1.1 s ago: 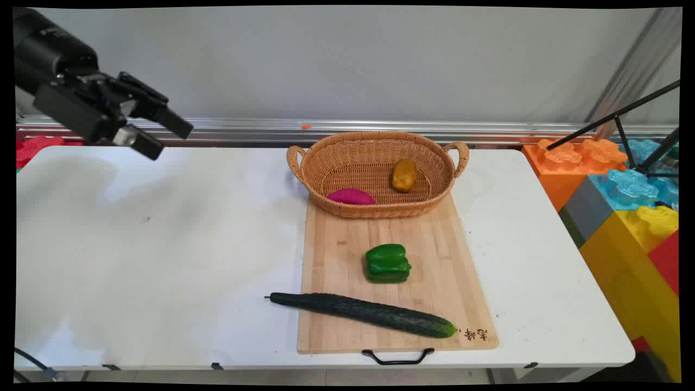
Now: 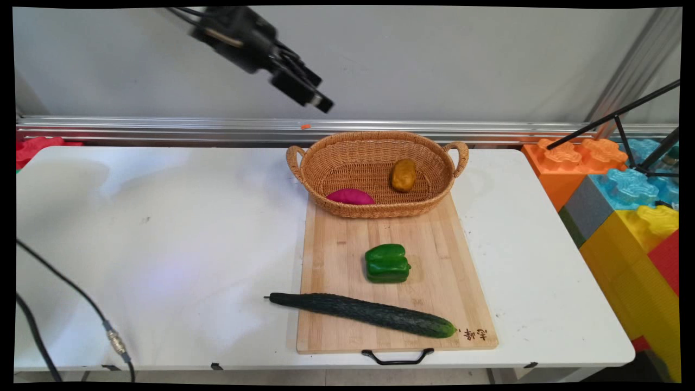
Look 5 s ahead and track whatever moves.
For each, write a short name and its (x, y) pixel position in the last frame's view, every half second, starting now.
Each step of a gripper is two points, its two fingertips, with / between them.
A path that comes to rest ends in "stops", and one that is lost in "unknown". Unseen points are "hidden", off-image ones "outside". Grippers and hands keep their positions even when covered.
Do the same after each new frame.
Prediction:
yellow-brown potato: (404, 175) (404, 175) (404, 175) (404, 175) (404, 175) (405, 175) (409, 167) (411, 151) (418, 153) (426, 180) (437, 220)
black robot gripper: (328, 108)/(318, 83) (360, 130)/(353, 115) (384, 154)/(384, 144) (401, 167)/(401, 157) (413, 175)/(410, 165) (420, 180)/(415, 170) (419, 173)/(417, 163) (419, 160)/(417, 149) (421, 165)/(420, 148) (422, 196)/(422, 173) (430, 238)/(431, 214)

